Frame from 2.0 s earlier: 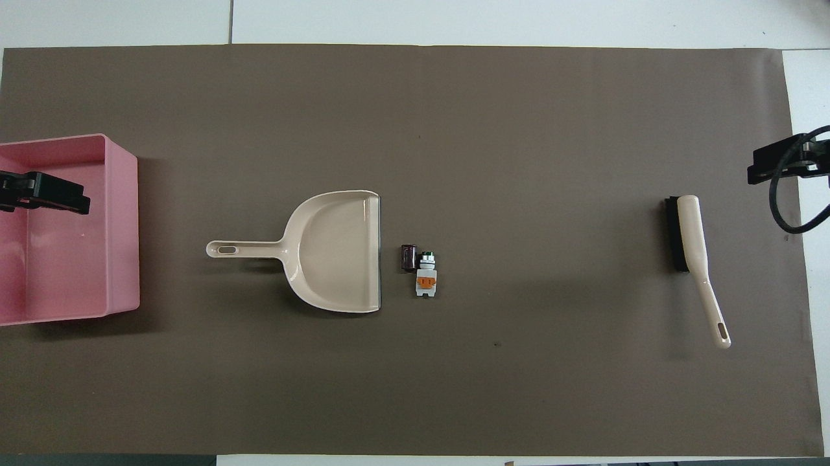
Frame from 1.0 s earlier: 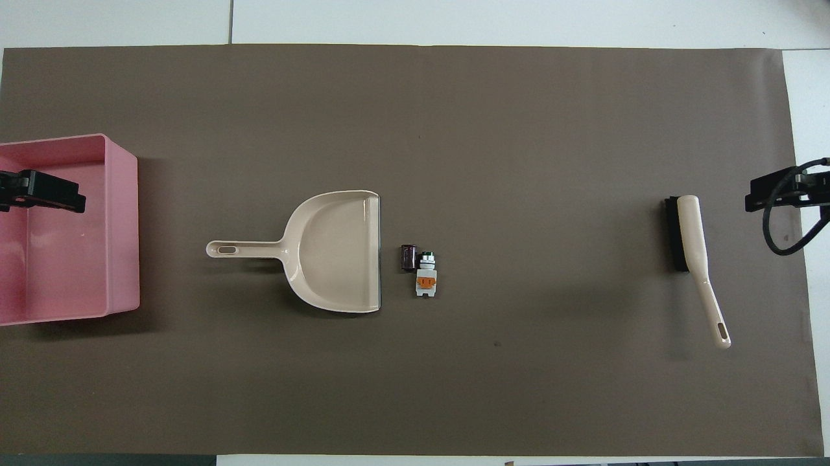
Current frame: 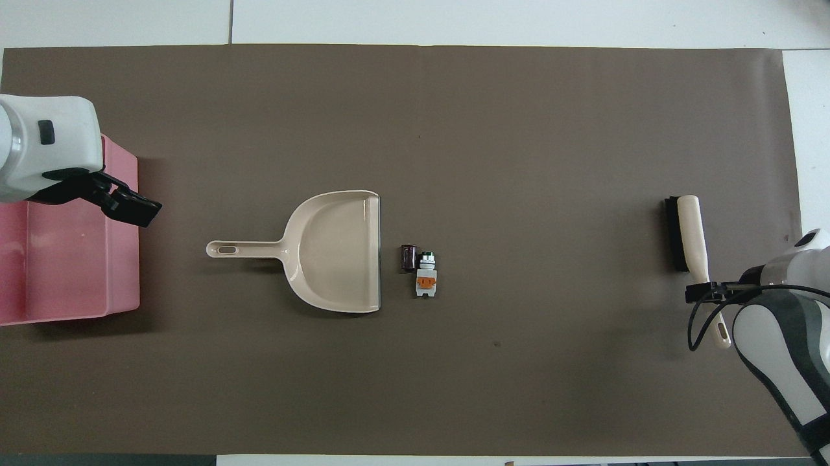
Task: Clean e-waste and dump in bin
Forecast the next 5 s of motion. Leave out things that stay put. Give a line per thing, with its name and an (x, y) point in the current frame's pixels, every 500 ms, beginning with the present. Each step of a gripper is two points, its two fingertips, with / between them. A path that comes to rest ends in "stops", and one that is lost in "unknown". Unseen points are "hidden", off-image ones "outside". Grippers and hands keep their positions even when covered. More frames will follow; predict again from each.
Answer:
beige dustpan: (315, 251) (315, 251) (315, 251) (315, 251) (315, 251) (315, 251) (315, 251) (311, 247) (319, 258) (325, 265) (325, 262)
beige hand brush with black bristles: (695, 261) (695, 261) (694, 261) (697, 251) (646, 237) (566, 247) (501, 262) (457, 288) (438, 293) (407, 294) (370, 297)
dark cylindrical capacitor: (409, 258) (409, 258) (409, 258) (409, 258) (409, 258) (409, 258) (409, 258) (409, 258) (407, 257) (378, 250) (340, 240)
white and orange push-button switch: (425, 276) (425, 276) (425, 276) (425, 276) (425, 276) (425, 276) (425, 276) (425, 276) hidden (385, 281) (342, 287)
robot's left gripper: (149, 207)/(97, 171) (174, 242)/(158, 184) (223, 249)/(220, 195) (247, 266)/(245, 218) (253, 277)/(250, 230) (262, 275)/(256, 230) (261, 263)/(258, 241) (250, 261)/(247, 244) (257, 267)/(256, 251) (265, 273)/(265, 256) (266, 271)/(266, 255)
robot's right gripper: (741, 297)/(692, 295) (738, 302)/(694, 301) (721, 302)/(700, 302) (713, 293)/(699, 293) (670, 278)/(655, 279) (588, 293)/(573, 296) (513, 304)/(498, 304) (475, 330)/(461, 331) (461, 334)/(447, 335) (427, 337)/(413, 338) (380, 346)/(367, 347)

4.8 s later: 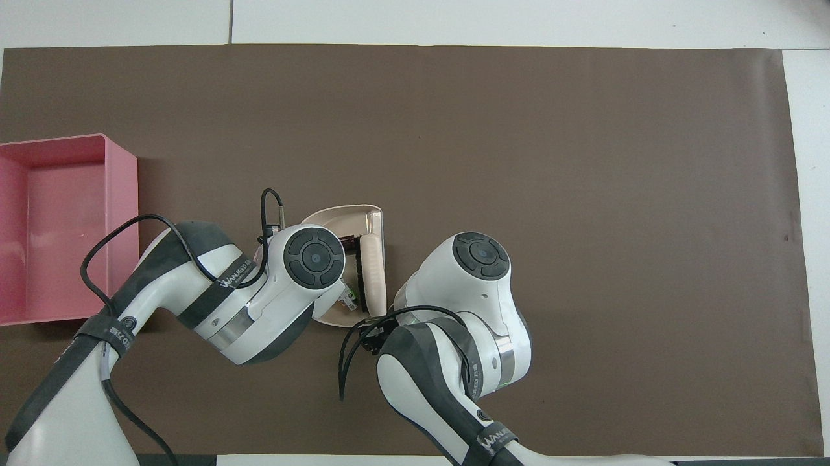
beige dustpan: (326, 267) (321, 254) (296, 242) (196, 209) (56, 194) (5, 209) (3, 219) (3, 228) (2, 226) (2, 209) (17, 194)
beige hand brush with black bristles: (372, 298) (373, 293) (454, 264) (614, 231) (703, 249) (709, 264) (709, 271) stops
dark cylindrical capacitor: (345, 245) (332, 231) (310, 206) (210, 177) (69, 193) hidden hidden (101, 174) (104, 166) stops
white and orange push-button switch: (345, 294) (337, 276) (313, 266) (217, 239) (80, 230) hidden hidden (22, 243) (94, 243) stops
robot's left gripper: (265, 274)/(264, 257) (264, 265)/(262, 249) (237, 254)/(235, 237) (133, 230)/(130, 212) outside outside outside outside outside outside outside
robot's right gripper: (390, 346)/(377, 348) (380, 340)/(366, 341) (469, 314)/(453, 314) (631, 280)/(614, 280) (727, 293)/(711, 294) (731, 306)/(716, 308) (732, 316)/(717, 316) (753, 301)/(711, 303) (812, 218)/(748, 225) outside/(775, 204) outside/(766, 212)

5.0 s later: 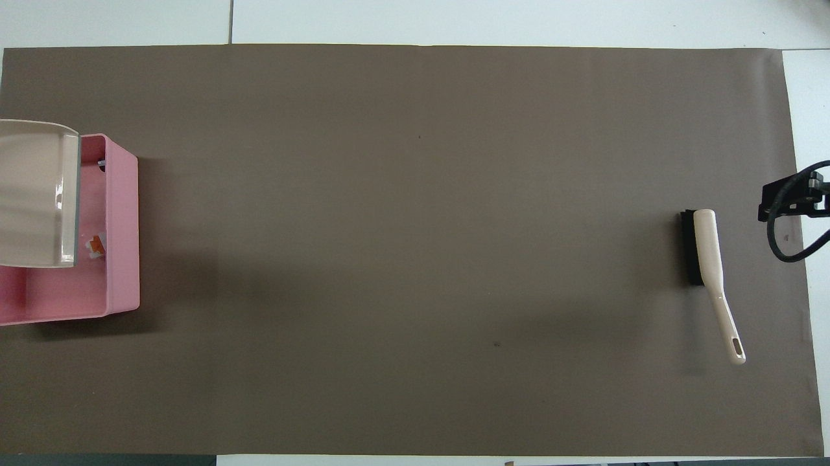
beige dustpan: (10, 193) (153, 226) (263, 248) (296, 252) stops
robot's left gripper: outside (50, 215)/(52, 196) (216, 255)/(216, 238) (240, 256)/(240, 239) (210, 267)/(201, 219) (162, 269)/(112, 244) (90, 217)/(26, 217) (35, 194)/outside (38, 193)/outside (38, 185)/outside (42, 186)/outside
robot's right gripper: outside/(768, 212) outside/(750, 212) outside/(749, 213) outside/(749, 213) outside/(749, 213) outside/(749, 213) outside/(749, 213) outside/(749, 213) outside/(749, 213) (817, 207)/(740, 199) (816, 201)/(740, 193)

